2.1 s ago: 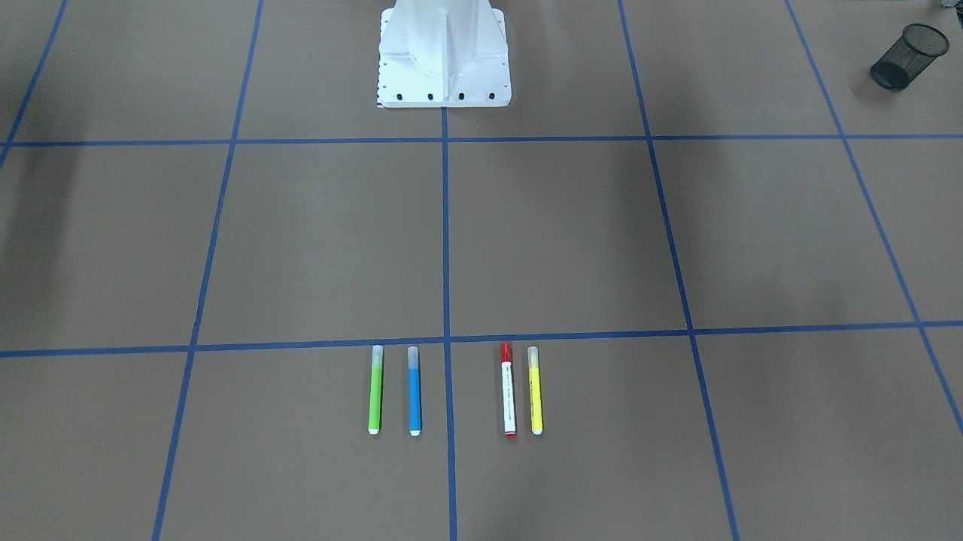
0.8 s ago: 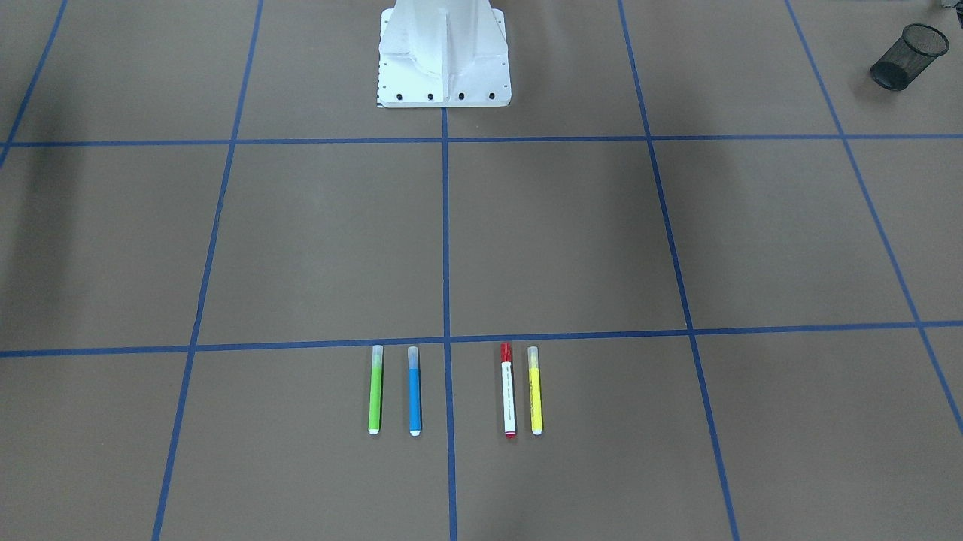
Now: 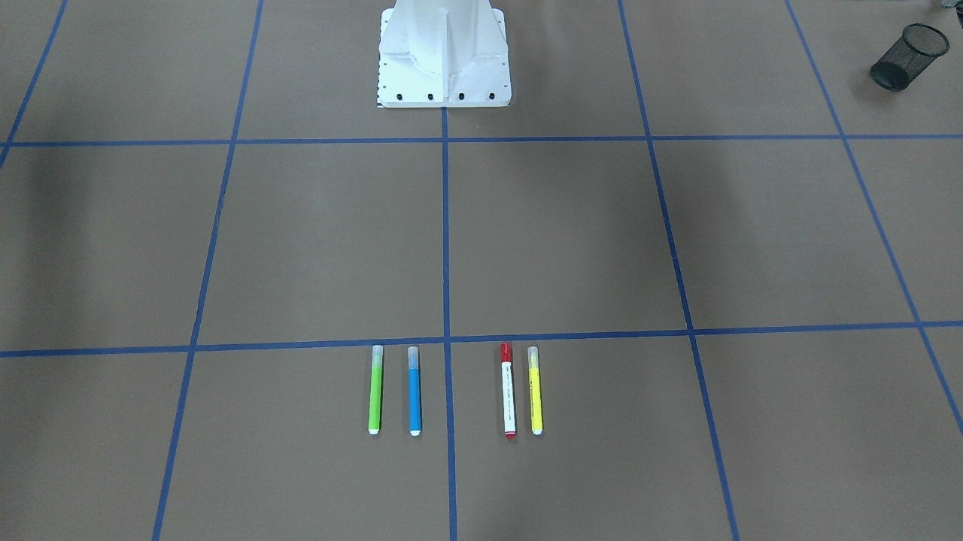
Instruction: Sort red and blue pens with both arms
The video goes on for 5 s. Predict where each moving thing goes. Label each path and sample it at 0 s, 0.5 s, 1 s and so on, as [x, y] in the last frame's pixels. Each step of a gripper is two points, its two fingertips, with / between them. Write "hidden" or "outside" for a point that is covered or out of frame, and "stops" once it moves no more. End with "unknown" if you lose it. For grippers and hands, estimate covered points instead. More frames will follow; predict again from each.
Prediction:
robot's left gripper: outside [890, 255]/[829, 228] [741, 283]/[685, 261] [613, 317]/[557, 306] [551, 344]/[494, 337] [531, 357]/[476, 350] [510, 350]/[477, 347] [511, 349]/[480, 347] [510, 348]/[482, 348] [511, 349]/[486, 349] [513, 349]/[492, 349]

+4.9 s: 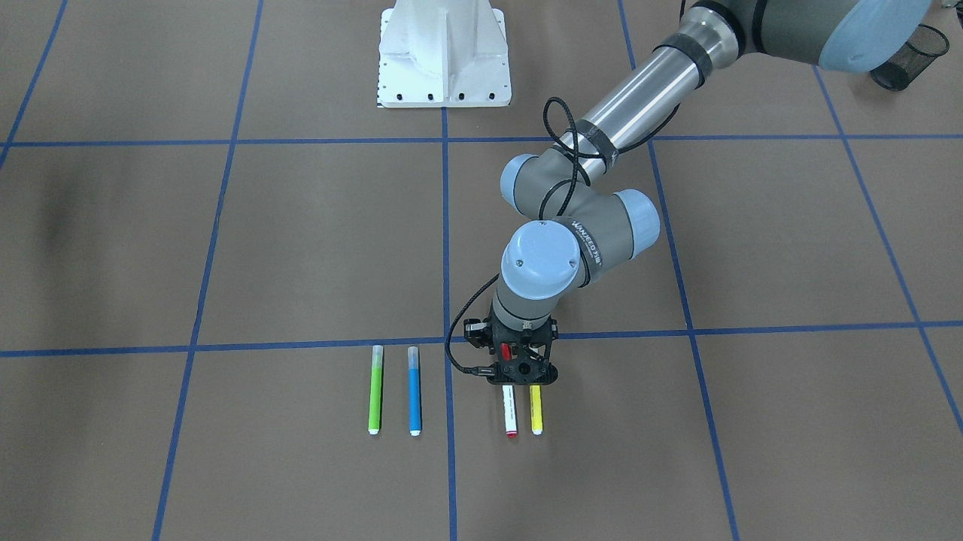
red and white marker: [509, 391] [503, 391] [497, 391] [537, 375] [627, 342] [718, 309] [773, 289] hidden hidden hidden hidden
robot's left gripper: [513, 349]/[490, 349] [511, 350]/[494, 349] [504, 350]/[494, 350] [505, 341]/[494, 340] [579, 310]/[566, 309] [753, 240]/[738, 239] [935, 169]/[917, 169] outside outside outside outside

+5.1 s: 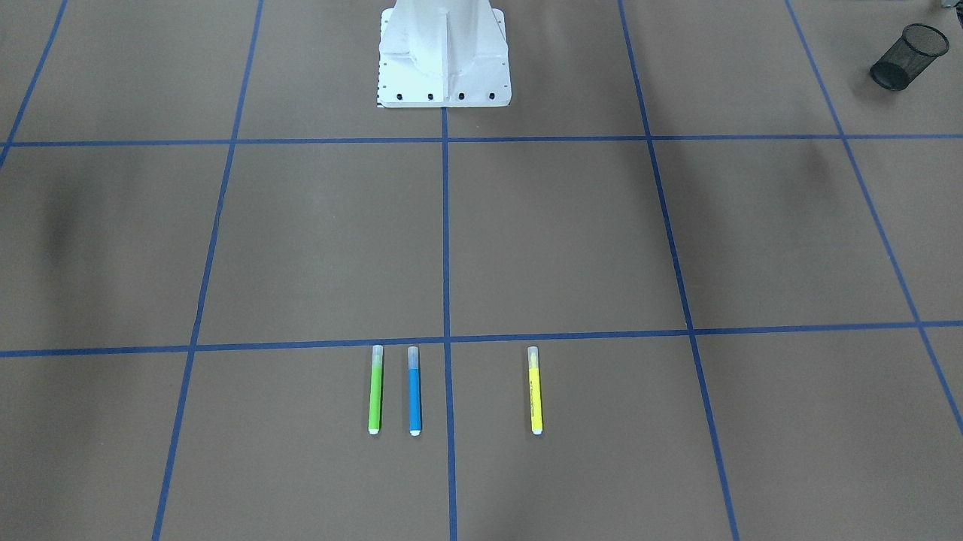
red and white marker: hidden hidden [909, 14] [909, 25] [910, 40] [910, 51] stops
robot's right gripper: outside outside outside outside outside outside outside outside outside [42, 267]/outside [225, 277]/[158, 292]

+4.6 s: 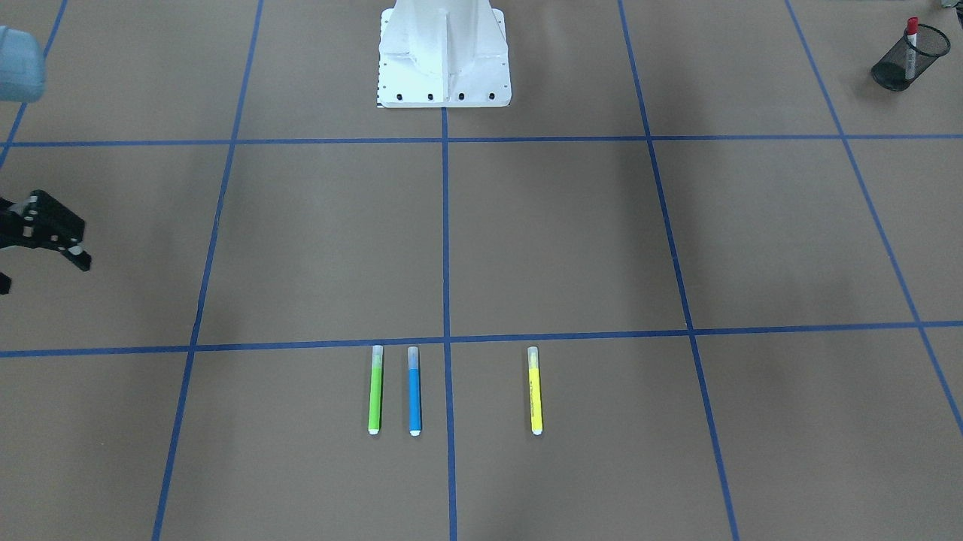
robot's right gripper: [88, 269]/[13, 291] [265, 281]/[199, 295] [368, 322]/[307, 332] [429, 340]/[373, 346] [442, 346]/[393, 350] [430, 352]/[400, 354] [426, 353]/[402, 355] [419, 357]/[401, 358] stops

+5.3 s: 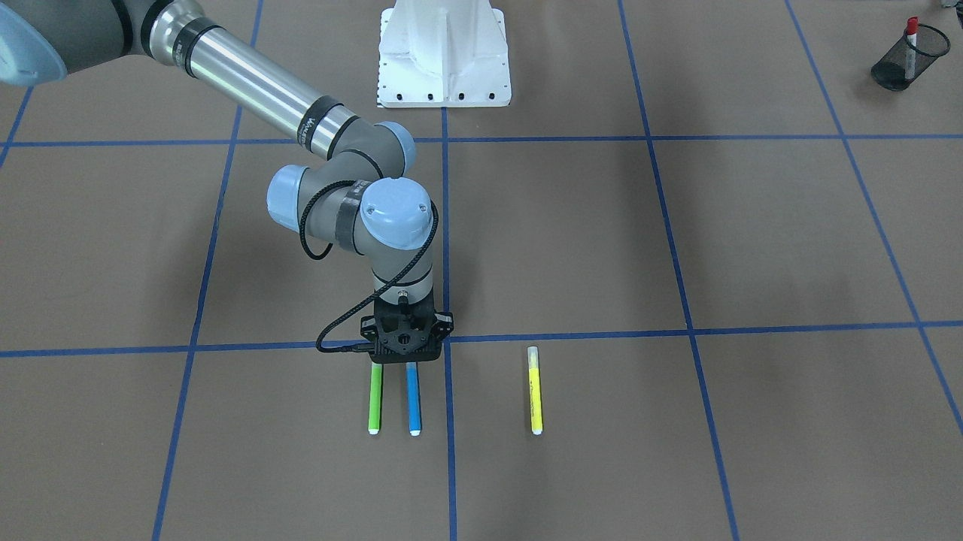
blue pen: [414, 391] [411, 392] [423, 401] [433, 409] [426, 407] hidden hidden hidden hidden hidden hidden
robot's right gripper: [417, 357]/[404, 358] [415, 358]/[404, 359] [422, 361]/[412, 362] [438, 370]/[426, 372] [407, 355]/[394, 357] [257, 336]/[242, 338] [68, 283]/[51, 285] outside outside outside outside

